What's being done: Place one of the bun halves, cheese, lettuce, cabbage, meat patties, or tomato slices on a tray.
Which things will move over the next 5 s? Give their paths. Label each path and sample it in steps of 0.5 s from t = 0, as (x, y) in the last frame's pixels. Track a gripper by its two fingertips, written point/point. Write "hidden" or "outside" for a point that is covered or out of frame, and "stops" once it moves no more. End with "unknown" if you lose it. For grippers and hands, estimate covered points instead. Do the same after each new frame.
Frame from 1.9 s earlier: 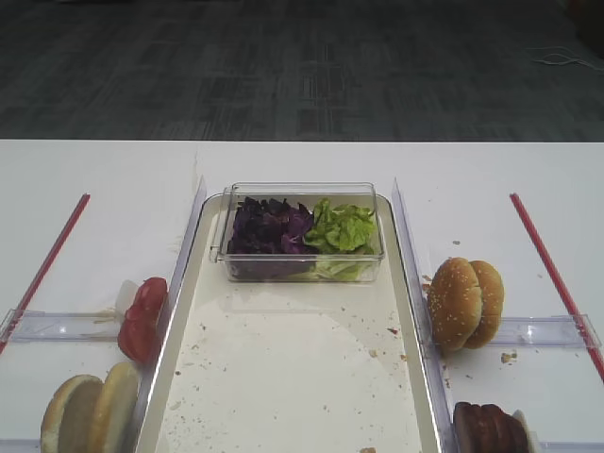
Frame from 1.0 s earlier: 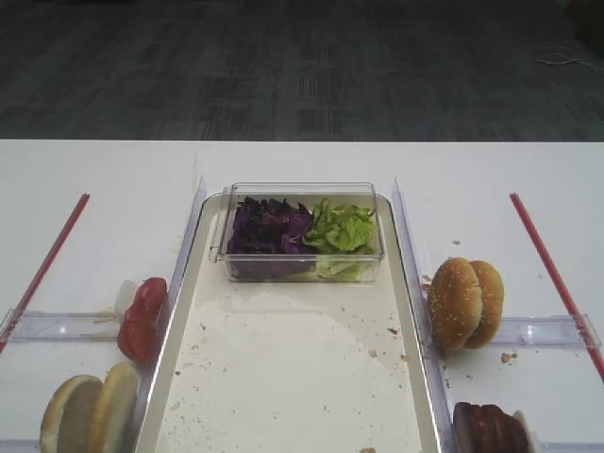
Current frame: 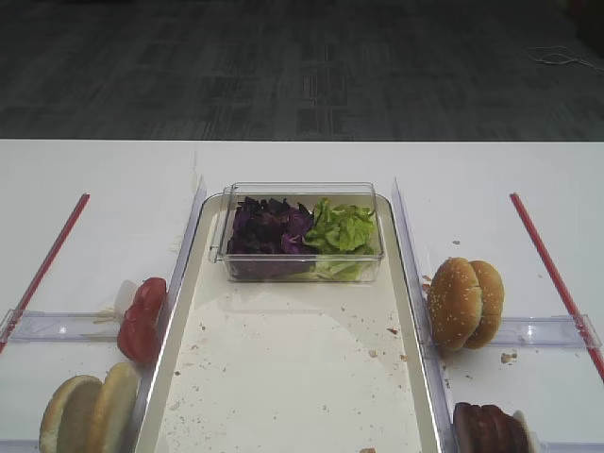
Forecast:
plain bun half with golden crust: (113, 411) (113, 411) (113, 411) (113, 411) (113, 411) (113, 412) (110, 412) (107, 413) (102, 414) (101, 411) (96, 399)
robot's left gripper: outside outside outside (59, 377)/(119, 385) (97, 383)/(156, 390) (95, 394)/(153, 403) (101, 413)/(156, 425) (104, 415)/(140, 424) (109, 415)/(123, 419) (109, 409)/(120, 412) (97, 368)/(108, 370)

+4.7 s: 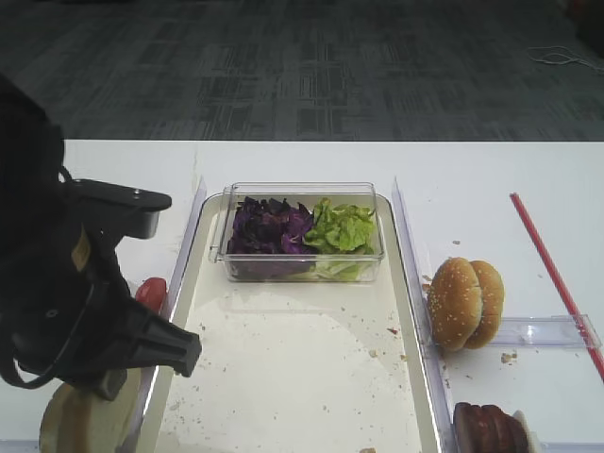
plain bun half with golden crust: (101, 410) (93, 391) (82, 367) (75, 347) (113, 325) (206, 301) (264, 304) (285, 326) (285, 348) (281, 356) (273, 360)
robot's left gripper: (106, 390)/(117, 392) (90, 362)/(101, 364) (91, 344)/(102, 347) (48, 321)/(59, 322) (109, 312)/(119, 312) (228, 265)/(236, 263) (284, 275)/(291, 273) (281, 318)/(288, 316) (281, 338)/(288, 336) (278, 346)/(292, 343) (260, 348)/(309, 335)

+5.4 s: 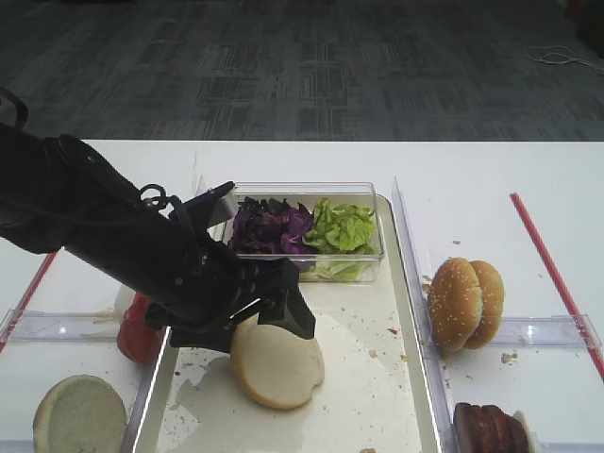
plain bun half with golden crust: (277, 361) (296, 371) stops
robot's left gripper: (258, 347)/(310, 334) (257, 347)/(310, 333) (262, 308)/(316, 293) (256, 270)/(313, 255) (171, 301)/(231, 305) (96, 307)/(159, 324) (47, 296)/(116, 309) outside/(44, 295) outside/(4, 288) outside outside

